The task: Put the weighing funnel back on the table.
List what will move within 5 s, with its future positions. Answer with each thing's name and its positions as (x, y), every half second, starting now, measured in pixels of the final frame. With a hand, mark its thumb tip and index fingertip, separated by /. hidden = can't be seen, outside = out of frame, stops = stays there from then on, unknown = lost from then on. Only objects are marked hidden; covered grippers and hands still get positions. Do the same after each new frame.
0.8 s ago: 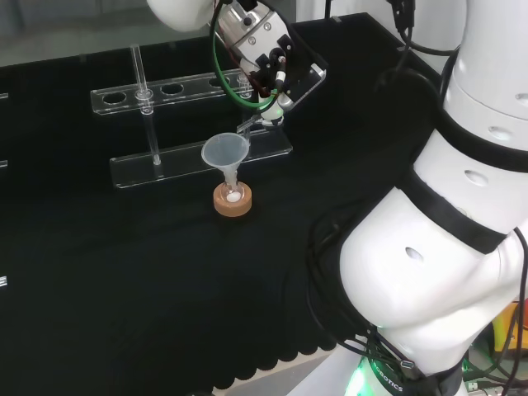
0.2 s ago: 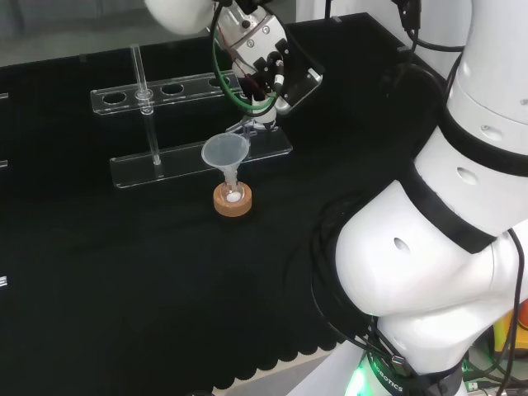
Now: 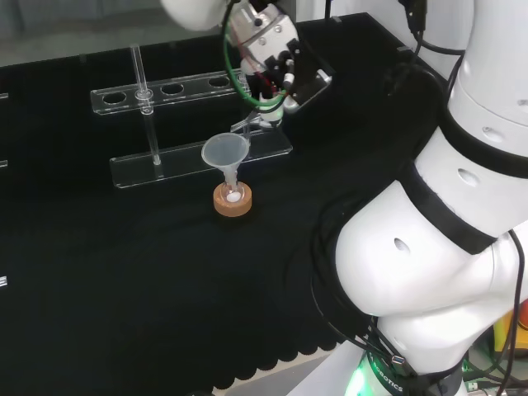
glass weighing funnel: (255, 122) (295, 107) (298, 127) (301, 140) (304, 148) (303, 158) (300, 162) (297, 166) stops
five-fingered robot hand: (269, 125)/(262, 108) (308, 113)/(303, 96) (310, 132)/(306, 114) (313, 145)/(309, 127) (315, 153)/(312, 135) (315, 163)/(312, 145) (311, 167)/(309, 149) (308, 171)/(306, 153) (307, 172)/(305, 153) (307, 169)/(305, 151) (308, 167)/(306, 148)

